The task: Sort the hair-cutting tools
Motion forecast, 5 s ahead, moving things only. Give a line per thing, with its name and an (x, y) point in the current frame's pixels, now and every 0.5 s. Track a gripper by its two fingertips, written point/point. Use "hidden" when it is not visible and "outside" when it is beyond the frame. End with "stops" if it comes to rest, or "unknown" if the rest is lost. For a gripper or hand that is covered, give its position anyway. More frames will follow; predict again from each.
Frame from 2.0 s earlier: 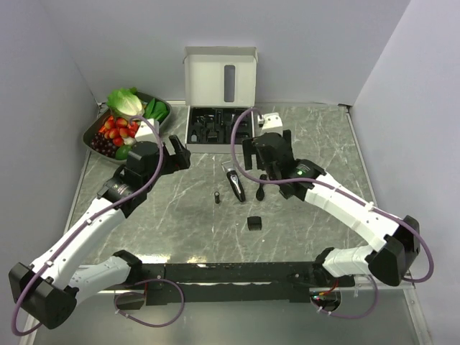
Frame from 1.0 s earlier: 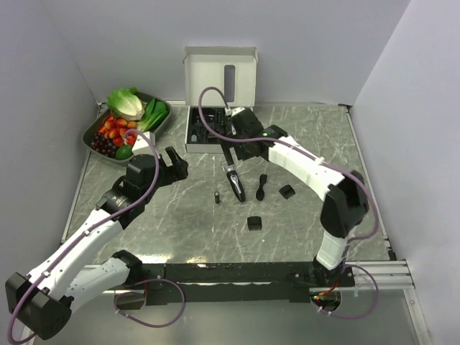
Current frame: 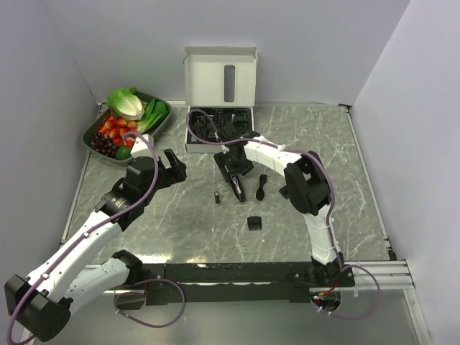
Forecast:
black and silver hair clipper: (234, 181) (236, 180) (236, 179) (228, 142) (226, 133) (229, 126) (230, 126) (230, 128) (230, 132) stops
robot's left gripper: (161, 172)/(184, 165) (161, 172)/(184, 165) (160, 172)/(183, 165) (160, 175)/(183, 168) (161, 177)/(184, 170) (163, 179)/(186, 172) stops
robot's right gripper: (228, 181)/(243, 174) (232, 180)/(240, 176) (231, 176)/(239, 173) (220, 128)/(230, 127) (223, 126)/(233, 127) (227, 110)/(236, 111) (225, 116)/(234, 117) (225, 122)/(234, 122) (226, 130)/(235, 130) stops

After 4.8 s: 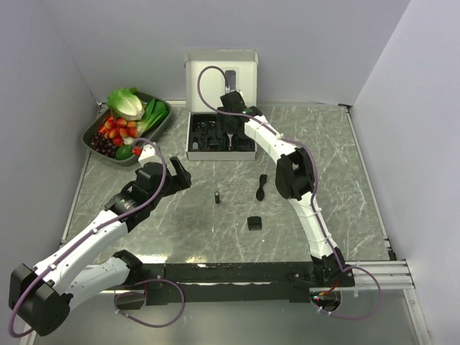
white kit box with black tray: (221, 106) (221, 106) (221, 106) (221, 106) (221, 106) (222, 106) (222, 106) (222, 110) (223, 122) (223, 128) (222, 128)
black and silver hair clipper: (230, 134) (230, 134) (230, 134) (230, 134) (230, 134) (230, 134) (231, 134) (231, 138) (228, 147) (227, 151) (226, 151)
robot's left gripper: (166, 181)/(189, 174) (165, 180)/(188, 173) (177, 149)/(182, 147) (172, 141)/(172, 141) (179, 143)/(179, 143) (186, 150)/(186, 150) (188, 154)/(188, 154) (191, 161)/(191, 161) (190, 173)/(190, 173) (202, 191)/(202, 191) (189, 166)/(189, 166)
robot's right gripper: (223, 132)/(237, 131) (236, 128)/(238, 128) (270, 133)/(272, 133) (274, 133)/(274, 133) (263, 139)/(263, 139) (256, 145)/(256, 145) (256, 149)/(256, 149) (258, 151)/(258, 151) (259, 163)/(259, 163) (252, 176)/(252, 176) (260, 166)/(260, 166)

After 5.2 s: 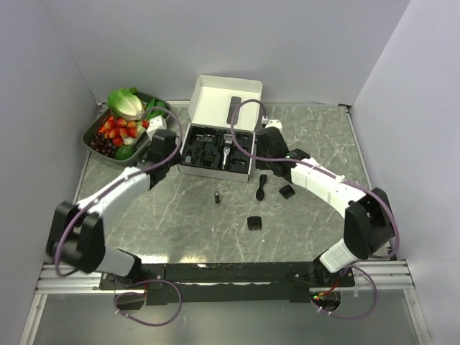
black and silver hair clipper: (226, 151) (226, 151) (231, 151) (237, 149) stops
robot's left gripper: (176, 153)/(176, 153) (176, 152)/(176, 152) (183, 165)/(183, 165) (196, 172)/(196, 172) (190, 170)/(196, 168) (173, 179)/(192, 172) (169, 184)/(189, 177) (169, 185)/(189, 179) (170, 186)/(190, 179) stops
robot's right gripper: (260, 161)/(260, 161) (258, 167)/(258, 167) (256, 174)/(256, 174) (251, 184)/(251, 184) (233, 203)/(243, 199) (216, 210)/(232, 202) (210, 207)/(225, 200) (210, 200)/(223, 194) (215, 196)/(218, 195) (216, 171)/(219, 169) (229, 130)/(233, 129)

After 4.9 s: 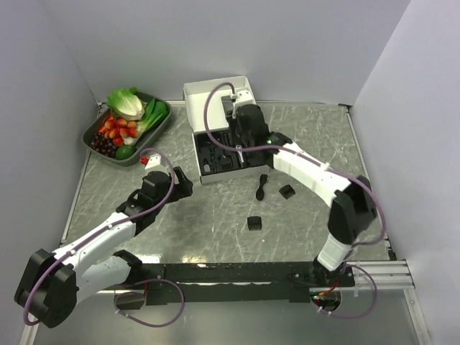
robot's right gripper: (230, 129)/(234, 128) (226, 134)/(229, 133) (225, 139)/(229, 139) (226, 141)/(229, 140) (226, 143)/(229, 142) (223, 143)/(230, 141) (225, 136)/(231, 134) (228, 134)/(228, 134) (228, 141)/(228, 141) (233, 140)/(233, 140) (248, 146)/(255, 144)

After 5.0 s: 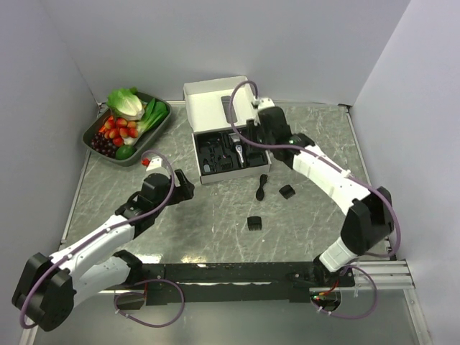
robot's left gripper: (173, 190)/(193, 186) (171, 191)/(191, 187) (172, 194)/(191, 190) (173, 194)/(193, 190) (173, 194)/(193, 190) (173, 194)/(193, 190) (172, 194)/(192, 190) (179, 195)/(197, 191) (199, 187)/(211, 180) (208, 184)/(218, 176) (195, 177)/(204, 169)
robot's right gripper: (247, 142)/(254, 141) (259, 188)/(270, 186) (252, 209)/(268, 207) (247, 219)/(264, 217) (248, 221)/(263, 219) (246, 221)/(259, 218) (246, 182)/(258, 177) (252, 147)/(262, 139) (262, 138)/(271, 129) (258, 142)/(266, 133) (255, 149)/(262, 139)

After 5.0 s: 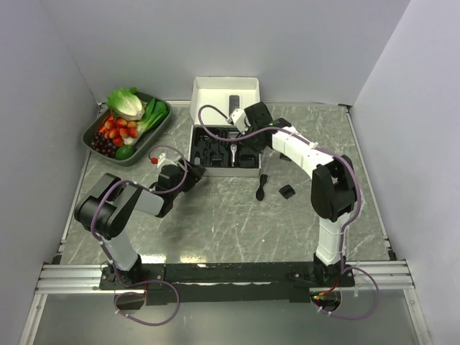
robot's left gripper: (195, 177)/(204, 169) (181, 172)/(189, 163) (176, 168)/(185, 158) (163, 171)/(175, 161) (161, 175)/(174, 165) (160, 176)/(174, 166) (160, 177)/(175, 167) stops
robot's right gripper: (255, 149)/(262, 139) (242, 156)/(247, 145) (240, 161)/(243, 150) (240, 165)/(242, 154) (238, 165)/(240, 155) (238, 166)/(240, 155) (237, 166)/(239, 153) (236, 163)/(239, 150) (235, 149)/(235, 149) (232, 153)/(232, 153) (235, 158)/(235, 158)

